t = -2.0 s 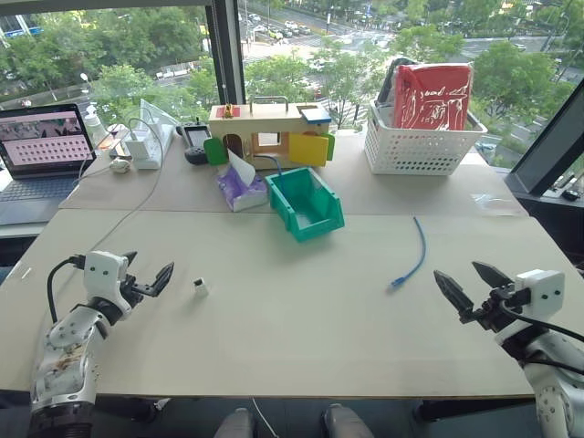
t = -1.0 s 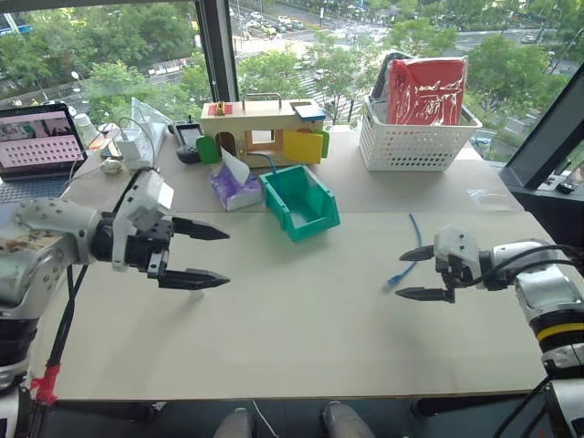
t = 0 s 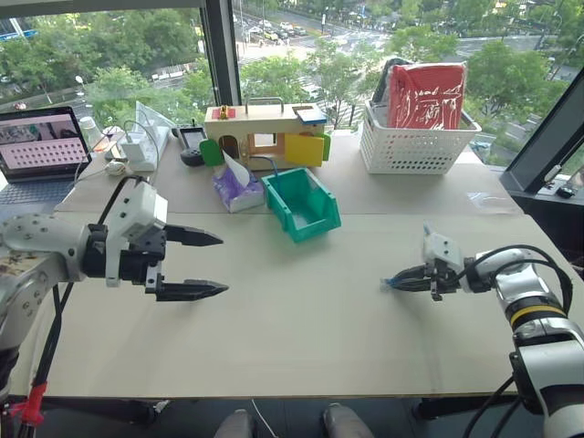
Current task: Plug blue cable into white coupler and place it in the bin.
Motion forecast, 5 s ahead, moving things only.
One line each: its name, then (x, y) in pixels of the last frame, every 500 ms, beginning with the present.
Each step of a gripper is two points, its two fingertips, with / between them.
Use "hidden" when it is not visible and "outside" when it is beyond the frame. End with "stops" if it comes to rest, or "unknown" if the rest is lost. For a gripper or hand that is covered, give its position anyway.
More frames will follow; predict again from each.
blue ethernet cable: (421, 265) (369, 277) (332, 293) (335, 295) (338, 296) (342, 261) (377, 260) (386, 265) stops
left gripper: (224, 242)/(229, 287) (250, 247)/(254, 292) (277, 266)/(276, 310) (279, 286)/(281, 325) (287, 304)/(289, 314) (310, 277)/(313, 282) (336, 279)/(339, 285) (343, 283)/(347, 289) stops
right gripper: (390, 280)/(391, 287) (333, 288)/(335, 296) (294, 286)/(291, 303) (303, 254)/(295, 287) (305, 246)/(293, 280) (348, 242)/(328, 259) (356, 268)/(353, 273) (356, 259)/(359, 272) (347, 259)/(351, 274) (348, 265)/(352, 276) (350, 271)/(352, 278)

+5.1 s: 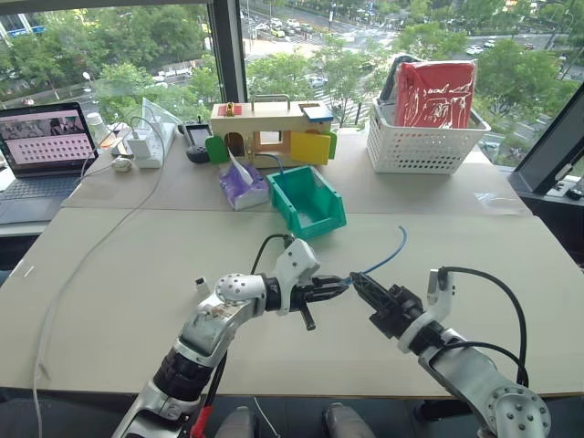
blue ethernet cable: (382, 262) (383, 256) (378, 249) (364, 249) (356, 249) (360, 249) (367, 249) (377, 251) (380, 260) (375, 273) (371, 279)
white coupler: (200, 287) (200, 287) (200, 287) (200, 287) (200, 287) (201, 287) (211, 283) (261, 276) (309, 296) (326, 314) (327, 312)
left gripper: (345, 280)/(349, 287) (300, 227)/(315, 241) (216, 174)/(246, 196) (173, 232)/(207, 244) (183, 276)/(221, 278) (193, 284)/(221, 283) (210, 278)/(223, 281) (265, 273)/(273, 282) (312, 294)/(317, 306) (330, 312)/(332, 325) (330, 312)/(334, 325)
right gripper: (350, 272)/(352, 278) (350, 267)/(352, 273) (346, 259)/(348, 266) (334, 259)/(336, 265) (327, 260)/(329, 266) (331, 260)/(332, 266) (337, 260)/(339, 267) (345, 262)/(347, 268) (347, 273)/(349, 279) (345, 287)/(347, 293) (342, 292)/(344, 299)

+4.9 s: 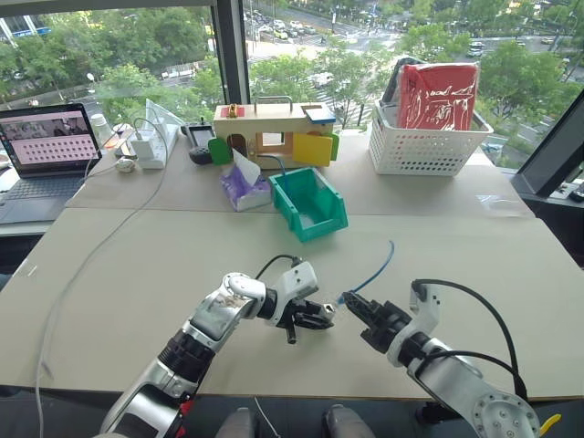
blue ethernet cable: (371, 278) (370, 280) (363, 282) (364, 279) (365, 278) (374, 265) (377, 261) (369, 260) (385, 231) (347, 144) (296, 160)
white coupler: (327, 312) (328, 313) (329, 312) (330, 311) (331, 311) (338, 305) (345, 304) (339, 308) (347, 273) (323, 199) (310, 216)
left gripper: (330, 312)/(334, 325) (330, 313)/(334, 326) (332, 313)/(336, 325) (332, 312)/(336, 325) (333, 312)/(336, 324) (340, 306)/(345, 317) (348, 306)/(352, 316) (342, 310)/(346, 320) (306, 290)/(321, 317) (284, 267)/(305, 294) (254, 246)/(281, 270)
right gripper: (342, 292)/(344, 298) (341, 294)/(343, 300) (335, 296)/(337, 302) (337, 290)/(339, 297) (339, 292)/(341, 298) (347, 287)/(349, 294) (351, 287)/(353, 294) (346, 295)/(348, 301) (357, 257)/(359, 263) (333, 175)/(330, 182) (337, 177)/(316, 188)

